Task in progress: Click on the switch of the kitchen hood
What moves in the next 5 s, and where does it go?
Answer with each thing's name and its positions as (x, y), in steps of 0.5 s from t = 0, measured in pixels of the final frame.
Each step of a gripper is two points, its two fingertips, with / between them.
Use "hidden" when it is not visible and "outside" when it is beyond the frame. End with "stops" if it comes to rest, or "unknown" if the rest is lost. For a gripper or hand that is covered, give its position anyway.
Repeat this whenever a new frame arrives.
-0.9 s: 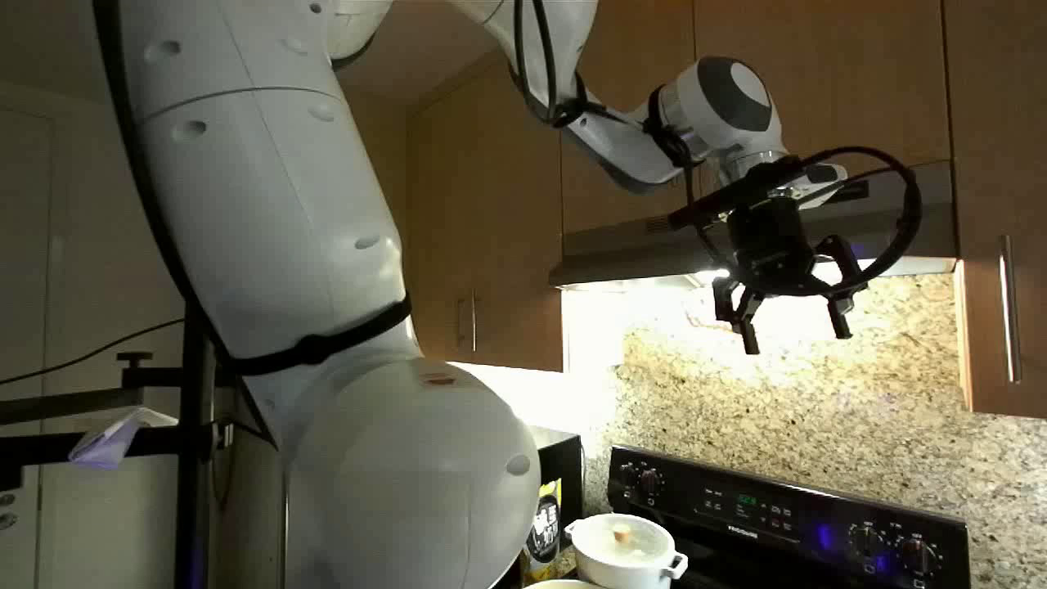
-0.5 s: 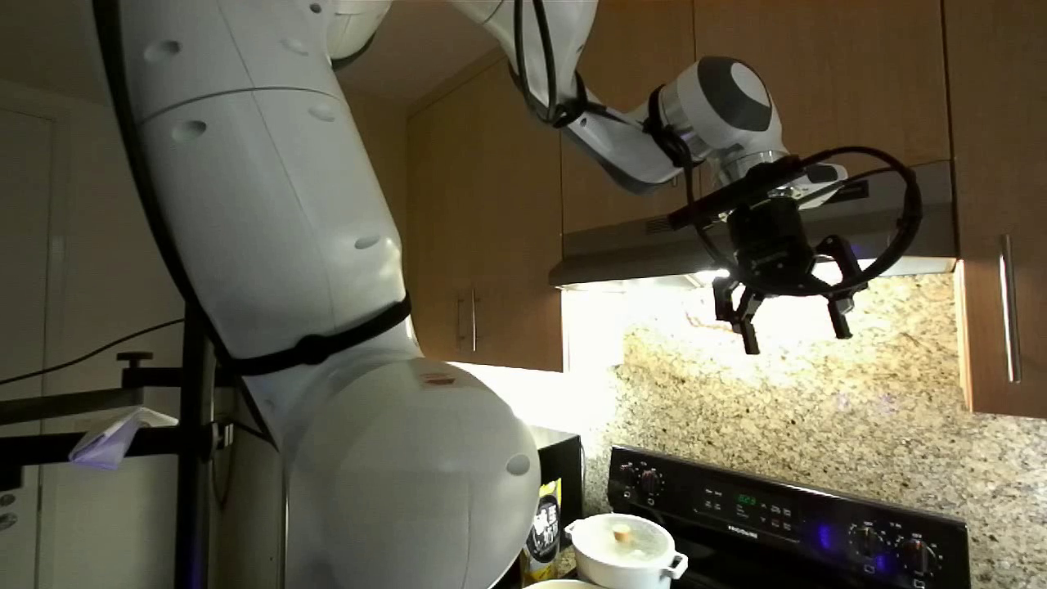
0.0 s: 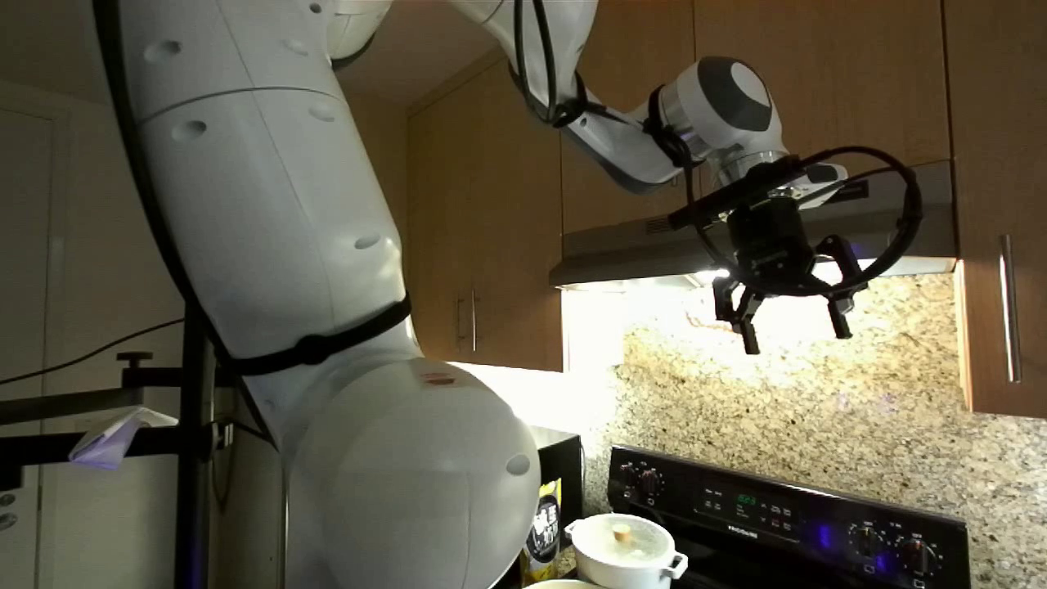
gripper: (842, 340)/(759, 355) (846, 336)/(763, 351) (919, 297)/(819, 317) (942, 196)/(838, 226) (827, 171)/(751, 192) (789, 184)/(728, 195) (795, 176)/(740, 187) (791, 174)/(737, 185) (781, 197)/(731, 205) stops

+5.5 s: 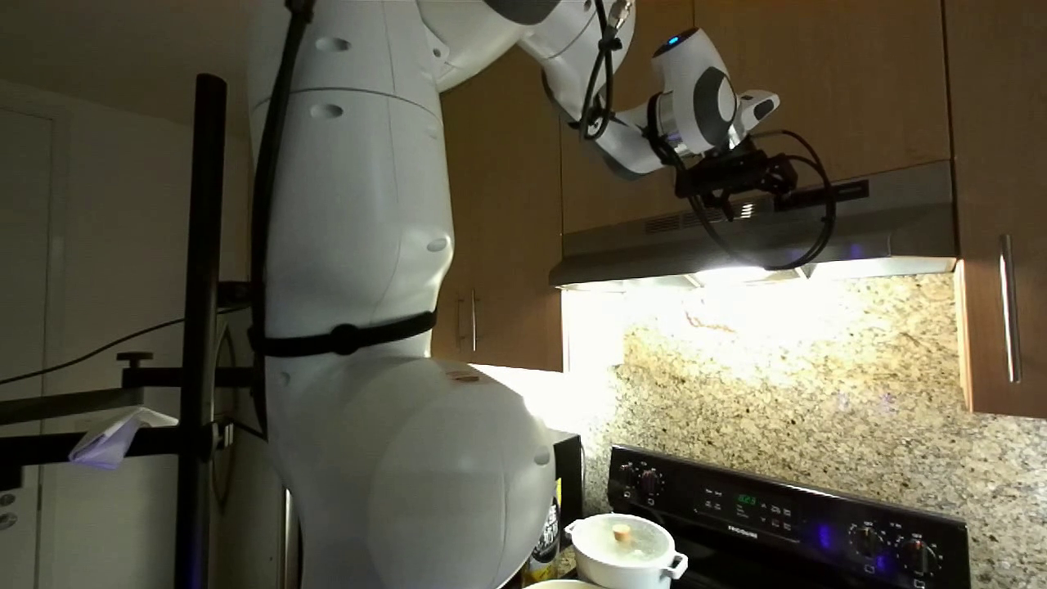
gripper: (785, 207)/(735, 217) (782, 199)/(733, 209) (786, 202)/(738, 211) (788, 201)/(740, 210) (769, 187)/(722, 196) (752, 127)/(705, 141) (769, 118)/(719, 136) (769, 148)/(717, 164) (747, 204)/(692, 216) (734, 261)/(674, 266) (747, 302)/(682, 301)

